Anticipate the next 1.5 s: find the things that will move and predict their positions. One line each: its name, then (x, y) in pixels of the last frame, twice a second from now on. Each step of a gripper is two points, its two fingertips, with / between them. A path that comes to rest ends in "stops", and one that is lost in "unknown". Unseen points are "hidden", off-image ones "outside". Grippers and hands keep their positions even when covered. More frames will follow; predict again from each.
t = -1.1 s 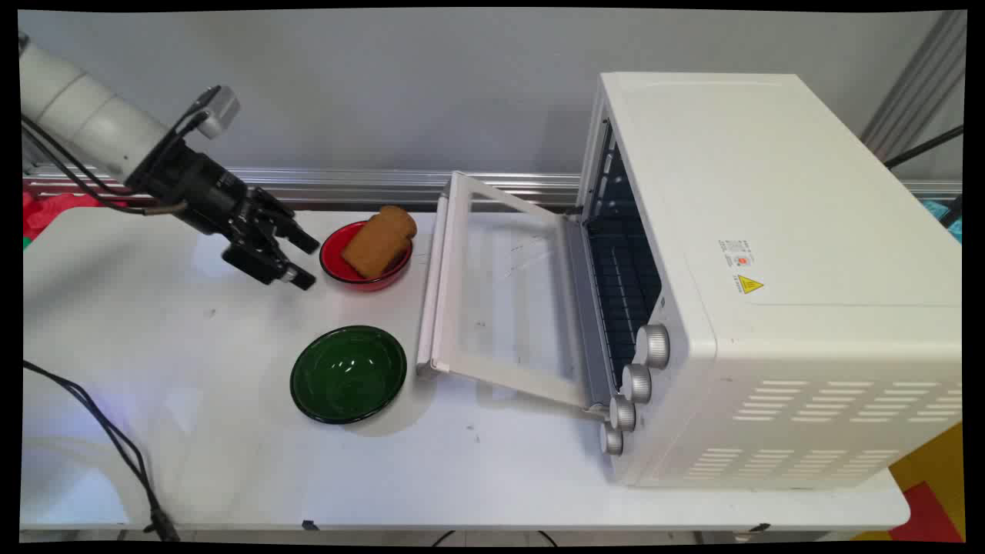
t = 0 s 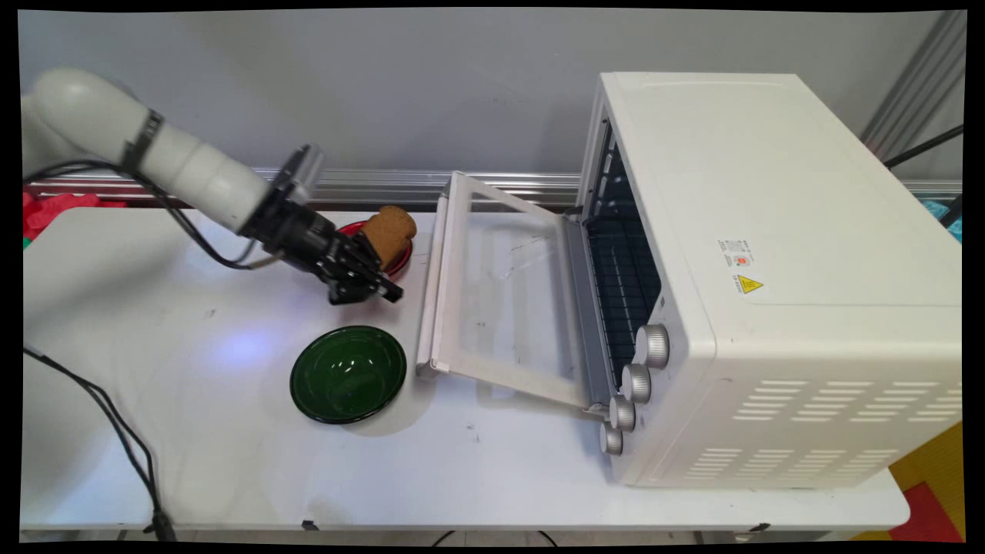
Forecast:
white oven door with glass window: (505, 289) (505, 289) (511, 283) (530, 268)
black robot gripper: (399, 291)/(394, 297) (432, 296)/(427, 303) (456, 285)/(451, 292) (482, 260)/(478, 268)

